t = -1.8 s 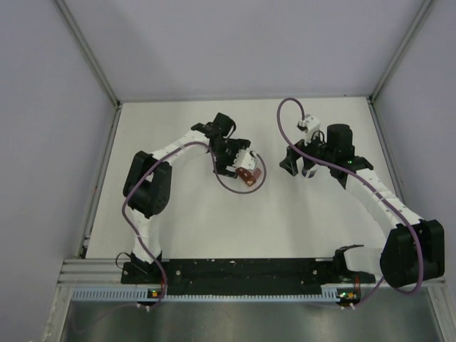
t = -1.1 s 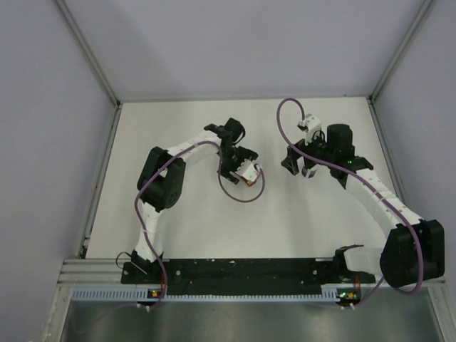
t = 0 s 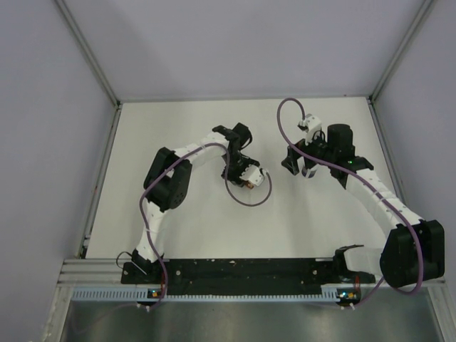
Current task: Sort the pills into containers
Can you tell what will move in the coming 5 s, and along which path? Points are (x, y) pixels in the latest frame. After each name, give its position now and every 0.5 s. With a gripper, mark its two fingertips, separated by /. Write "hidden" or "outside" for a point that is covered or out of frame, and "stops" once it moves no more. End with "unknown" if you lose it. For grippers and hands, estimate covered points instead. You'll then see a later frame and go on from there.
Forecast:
red pill organizer: (245, 182) (244, 183) (242, 185) (242, 186) (246, 186) (250, 185) (251, 182) (253, 177) (254, 175) hidden (259, 172)
robot's left gripper: (244, 174)/(235, 185) (241, 176)/(235, 187) (237, 180)/(234, 189) (234, 181)/(232, 191) (238, 184)/(236, 195) (242, 182)/(242, 193) (242, 179)/(242, 189) (242, 175)/(243, 186) (244, 172)/(246, 182) stops
robot's right gripper: (283, 162)/(301, 150) (282, 163)/(300, 150) (281, 163)/(299, 150) (277, 166)/(292, 155) (263, 162)/(277, 154) (257, 167)/(269, 158) (256, 175)/(266, 165) (256, 178)/(263, 170) (256, 178)/(261, 172) (259, 183)/(266, 175) (263, 182)/(269, 175)

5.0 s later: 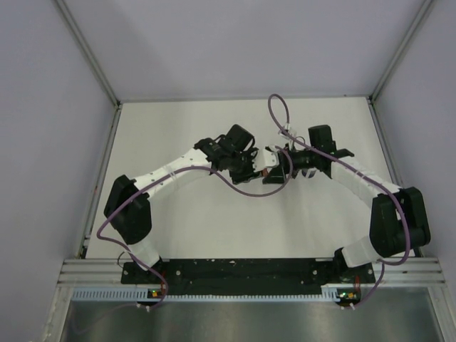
robot's left gripper: (246, 170)/(248, 181) (244, 172)/(246, 183) (246, 174)/(247, 185) (245, 175)/(247, 186) (246, 174)/(248, 184) (245, 174)/(247, 185) (244, 176)/(246, 186) (245, 174)/(247, 185) (244, 173)/(247, 184) (244, 172)/(247, 186) (243, 168)/(249, 191)
robot's right gripper: (263, 182)/(269, 174) (263, 174)/(269, 167) (261, 170)/(267, 166) (259, 174)/(264, 171) (258, 175)/(262, 172) (259, 176)/(262, 174) stops

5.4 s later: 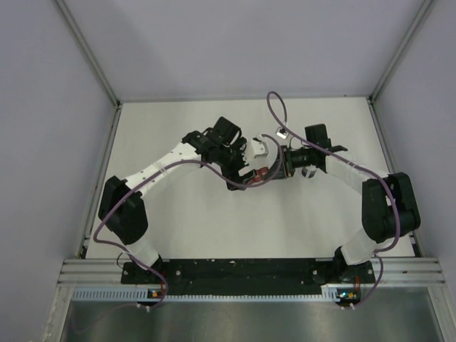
robot's left gripper: (239, 167)/(245, 188) (247, 170)/(252, 186) (252, 180)/(253, 186) (252, 181)/(254, 186) (251, 178)/(254, 184) (246, 172)/(253, 185) (239, 161)/(246, 177) (234, 163)/(239, 180) (226, 169)/(231, 188) stops
robot's right gripper: (263, 178)/(264, 177) (264, 177)/(264, 176) (264, 177)/(264, 175) (263, 176)/(264, 175) (263, 174)/(264, 172) (263, 175)/(264, 173) (263, 174)/(264, 172) (262, 172)/(264, 172) (255, 178)/(257, 179) stops

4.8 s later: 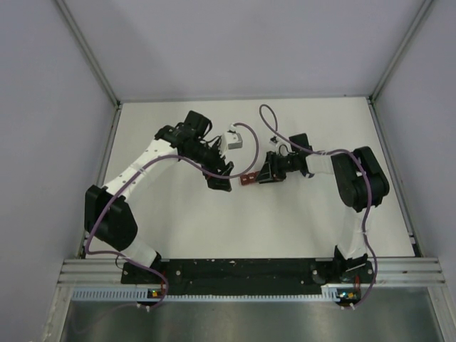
robot's left gripper: (226, 171)/(231, 189) (225, 172)/(230, 190) (222, 167)/(229, 186) (210, 158)/(224, 176) (188, 146)/(208, 160) (164, 145)/(188, 153) (157, 144)/(183, 150) (154, 150)/(179, 154) (156, 148)/(182, 152) (153, 144)/(179, 148) (155, 145)/(181, 147)
robot's right gripper: (254, 181)/(259, 182) (256, 180)/(262, 180) (263, 178)/(272, 176) (270, 168)/(282, 163) (281, 154)/(301, 144) (297, 155)/(321, 146) (306, 151)/(332, 144) (309, 150)/(336, 144) (312, 150)/(339, 144) (315, 150)/(341, 145) (316, 151)/(343, 147)

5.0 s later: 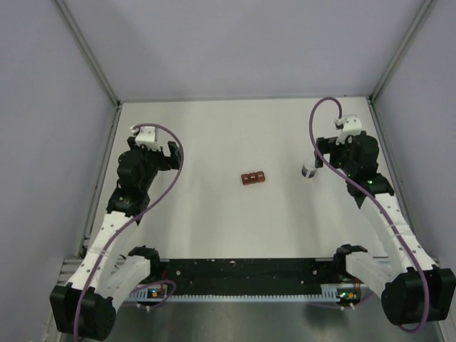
robot's left gripper: (156, 144)/(181, 147) (161, 145)/(185, 150) (167, 152)/(190, 158) stops
robot's right gripper: (316, 151)/(343, 147) (320, 151)/(347, 147) (321, 149)/(348, 145) (321, 150)/(348, 146) (322, 154)/(349, 150) stops

